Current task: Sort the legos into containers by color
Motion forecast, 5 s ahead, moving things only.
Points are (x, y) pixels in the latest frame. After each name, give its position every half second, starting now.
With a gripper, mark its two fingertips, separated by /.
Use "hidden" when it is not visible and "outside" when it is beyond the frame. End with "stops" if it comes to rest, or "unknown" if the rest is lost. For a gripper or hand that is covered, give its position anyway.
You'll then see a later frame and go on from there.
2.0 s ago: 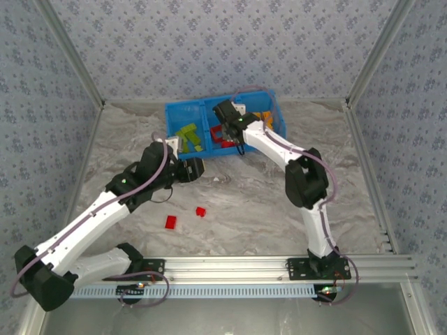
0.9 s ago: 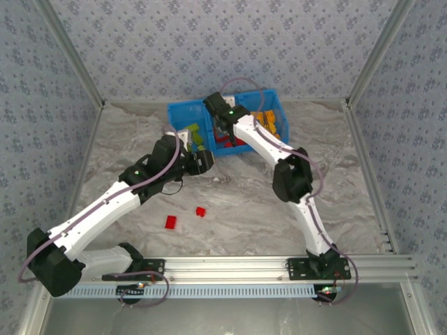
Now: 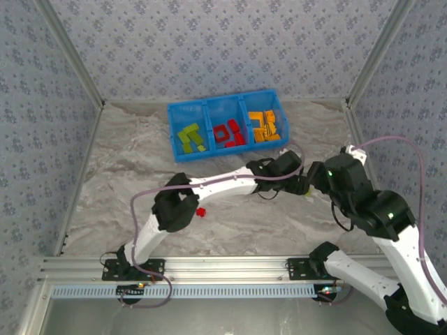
small green lego: (307, 191) hidden hidden hidden hidden hidden (297, 185) hidden hidden hidden hidden
robot's left gripper: (285, 180)/(304, 184) (297, 176)/(318, 183) (296, 186)/(312, 194) (289, 187)/(300, 193) (284, 185)/(296, 193) (291, 188)/(296, 191) (269, 174)/(273, 176) (274, 167)/(290, 172) (292, 176)/(307, 187) (293, 180)/(303, 189) (296, 183)/(301, 188)
robot's right gripper: (315, 167)/(333, 175) (322, 171)/(341, 179) (322, 171)/(340, 180) (320, 172)/(339, 181) (319, 173)/(338, 181) (319, 173)/(338, 182) (315, 173)/(334, 181) (304, 173)/(323, 179) stops

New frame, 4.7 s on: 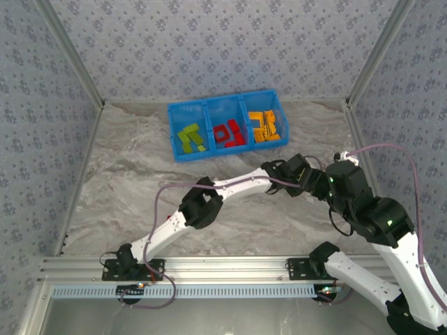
robot's left gripper: (294, 180)/(301, 188) (298, 184)/(300, 187) (287, 179)/(291, 183) (243, 151)/(249, 152) (189, 135)/(195, 134) (189, 134)/(194, 133) (187, 142)/(194, 140) (184, 136)/(193, 134) (153, 161)/(167, 158) (141, 215)/(155, 211) (141, 221)/(155, 217)
robot's right gripper: (306, 173)/(326, 181) (307, 173)/(326, 181) (307, 173)/(326, 181) (277, 172)/(296, 173) (235, 175)/(254, 172) (230, 175)/(249, 171) (228, 176)/(247, 173) (226, 179)/(244, 176) (201, 215)/(217, 202) (200, 219)/(211, 207) (201, 214)/(206, 209)

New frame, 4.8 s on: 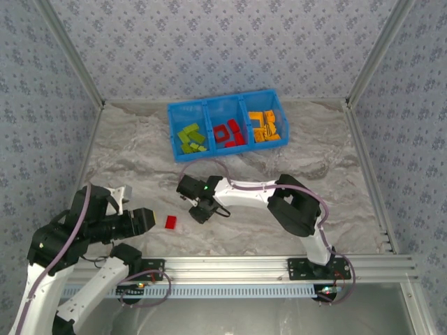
rectangular red lego: (170, 222) (170, 222) (170, 222) (170, 222) (170, 222) (170, 222) (170, 222) (173, 219) (198, 180) (220, 141) (227, 126)
robot's left gripper: (141, 222)/(155, 218) (145, 206)/(159, 202) (166, 177)/(179, 173) (168, 177)/(181, 173) (157, 189)/(172, 185) (154, 226)/(171, 222) (160, 222)/(176, 220) (167, 222)/(175, 221) (194, 178)/(202, 177) (227, 132)/(235, 131) (221, 118)/(228, 117)
robot's right gripper: (200, 216)/(207, 209) (214, 180)/(219, 177) (223, 142)/(229, 141) (220, 144)/(231, 143) (216, 147)/(229, 144) (199, 215)/(212, 203) (198, 223)/(211, 211) (203, 225)/(217, 213) (241, 176)/(262, 172) (252, 151)/(274, 152) (241, 136)/(262, 137)

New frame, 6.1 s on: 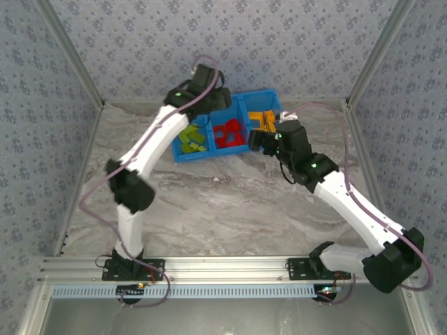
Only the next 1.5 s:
robot's left gripper: (208, 102)/(224, 98) (140, 169)/(167, 163) (120, 183)/(145, 179) (120, 166)/(144, 162)
robot's right gripper: (255, 133)/(281, 136) (292, 150)/(320, 158) (307, 170)/(333, 176) (305, 162)/(329, 167)

